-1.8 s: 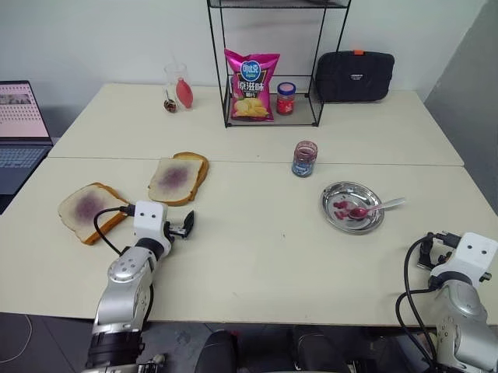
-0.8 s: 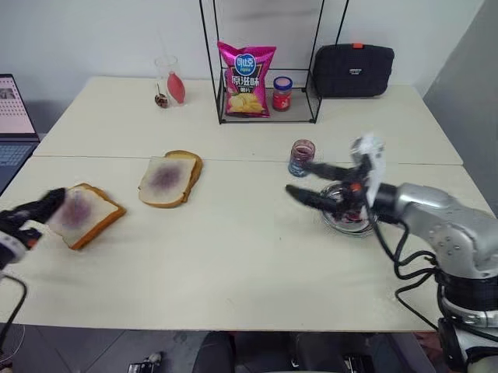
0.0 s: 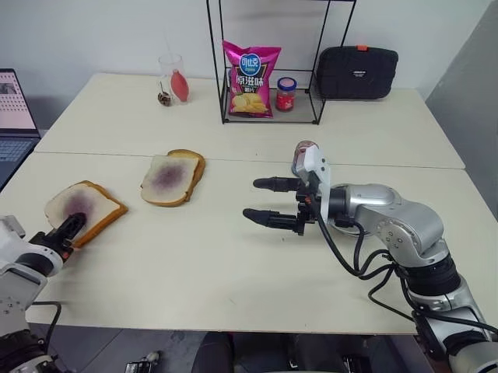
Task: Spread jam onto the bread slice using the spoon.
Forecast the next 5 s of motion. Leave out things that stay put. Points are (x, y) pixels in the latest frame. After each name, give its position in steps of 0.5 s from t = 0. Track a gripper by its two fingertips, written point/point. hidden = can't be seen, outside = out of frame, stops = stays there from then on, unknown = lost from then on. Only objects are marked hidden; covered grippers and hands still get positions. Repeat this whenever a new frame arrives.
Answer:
white bread slice with purple stain: (82, 211) (78, 208) (72, 197) (72, 194) (78, 203) (89, 167) (156, 149) (255, 220) (263, 216) stops
golden toasted bread slice: (88, 212) (88, 212) (85, 203) (85, 198) (89, 202) (92, 200) (98, 196) stops
left gripper: (83, 214)/(79, 226) (73, 216)/(71, 222) (65, 203)/(64, 209) (65, 198)/(65, 204) (69, 207)/(68, 214) (72, 169)/(72, 175) (143, 144)/(142, 150) (252, 209)/(250, 212) (258, 204)/(251, 200) (267, 183)/(268, 204) (284, 177)/(291, 212)
right gripper: (243, 212)/(253, 183) (245, 208)/(255, 180) (248, 200)/(260, 174) (250, 194)/(263, 169) (249, 194)/(262, 169) (258, 193)/(272, 167) (281, 200)/(295, 173) (296, 216)/(313, 190) (304, 212)/(326, 190) (360, 211)/(386, 206) (397, 207)/(414, 207)

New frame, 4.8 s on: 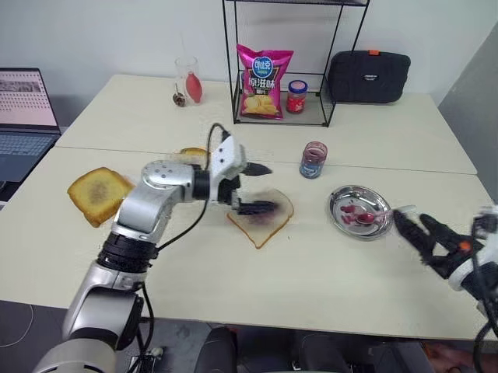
golden toasted bread slice: (102, 196) (99, 200) (98, 201) (97, 202) (96, 203) (92, 205) (99, 200) stops
jam-covered metal spoon: (381, 214) (375, 210) (373, 210) (376, 208) (374, 194) (366, 163) (328, 110) (317, 134) (311, 144) (316, 139) (322, 136)
left gripper: (272, 171)/(279, 206) (300, 185)/(310, 221) (303, 183)/(315, 219) (305, 182)/(316, 218) (298, 176)/(311, 211) (280, 162)/(296, 194) (254, 158)/(279, 180) (249, 158)/(275, 180) (248, 158)/(273, 179) (249, 156)/(274, 178) (251, 154)/(276, 176)
right gripper: (394, 211)/(422, 216) (401, 201)/(403, 193) (387, 200)/(385, 189) (388, 200)/(388, 192) (385, 186)/(385, 179) (375, 152)/(376, 145) (327, 95)/(328, 89) (317, 110)/(318, 104) (313, 132)/(314, 127) (321, 129)/(323, 124) (330, 126)/(331, 120)

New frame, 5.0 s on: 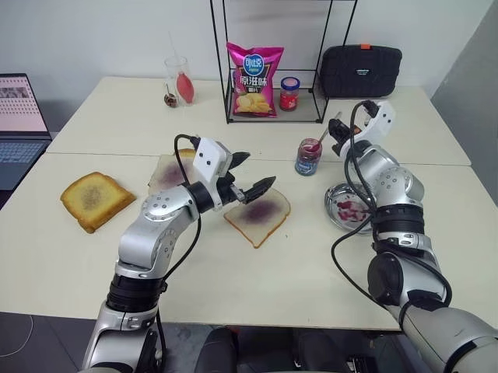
golden toasted bread slice: (96, 201) (94, 202) (93, 202) (93, 203) (87, 205) stops
jam-covered metal spoon: (322, 136) (298, 146) (273, 155) (249, 176) (256, 194) (271, 176) (272, 178) (275, 185) (279, 190) (275, 182) (271, 174)
left gripper: (251, 154)/(276, 176) (235, 180)/(261, 204) (219, 206)/(245, 231) (203, 224)/(232, 248) (202, 232)/(231, 255) (207, 235)/(235, 258) (210, 227)/(237, 250) (213, 218)/(241, 241) (216, 210)/(245, 233) (215, 213)/(244, 236) (214, 215)/(242, 239)
right gripper: (330, 126)/(331, 120) (304, 134)/(305, 128) (277, 142)/(278, 137) (249, 162)/(250, 156) (253, 180)/(254, 175) (267, 164)/(268, 159) (271, 166)/(272, 161) (277, 172)/(278, 167) (284, 177)/(284, 172) (280, 169)/(280, 164) (275, 161)/(276, 155)

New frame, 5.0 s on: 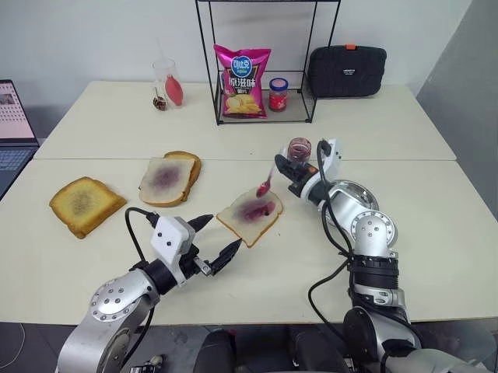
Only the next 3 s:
jam-covered metal spoon: (271, 174) (282, 165) (311, 157) (341, 149) (372, 172) (373, 190) (374, 207)
left gripper: (214, 215)/(242, 239) (229, 207)/(254, 234) (249, 195)/(270, 226) (268, 182)/(286, 218) (286, 192)/(298, 230) (294, 189)/(305, 225) (302, 186)/(312, 221)
right gripper: (275, 161)/(276, 155) (288, 152)/(289, 146) (319, 145)/(320, 138) (349, 138)/(351, 131) (381, 161)/(384, 153) (381, 178)/(384, 169) (381, 195)/(385, 185)

